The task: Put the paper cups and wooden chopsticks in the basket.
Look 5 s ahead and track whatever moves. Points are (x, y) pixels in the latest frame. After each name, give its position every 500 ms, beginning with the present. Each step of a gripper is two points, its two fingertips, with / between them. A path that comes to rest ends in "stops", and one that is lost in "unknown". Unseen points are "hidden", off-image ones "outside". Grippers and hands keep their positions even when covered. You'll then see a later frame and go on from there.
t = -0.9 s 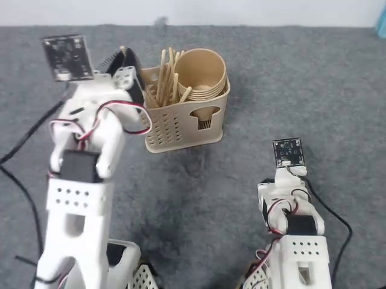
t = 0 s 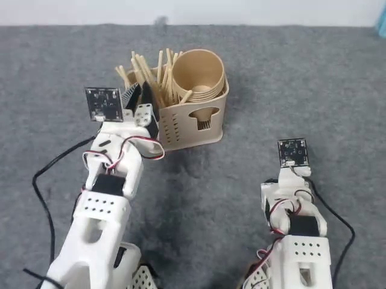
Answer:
left gripper: (138, 84)/(145, 82) (106, 91)/(113, 90) (74, 98)/(80, 98) (62, 111)/(67, 111) (80, 132)/(85, 132) (98, 153)/(103, 153) (106, 171)/(112, 171) (108, 181)/(113, 181) stops
right gripper: (280, 179)/(285, 179) (284, 178)/(289, 179) (288, 178)/(293, 178) (289, 179)/(293, 180) (285, 185)/(289, 185) (281, 191)/(286, 191) (279, 194)/(283, 194) stops

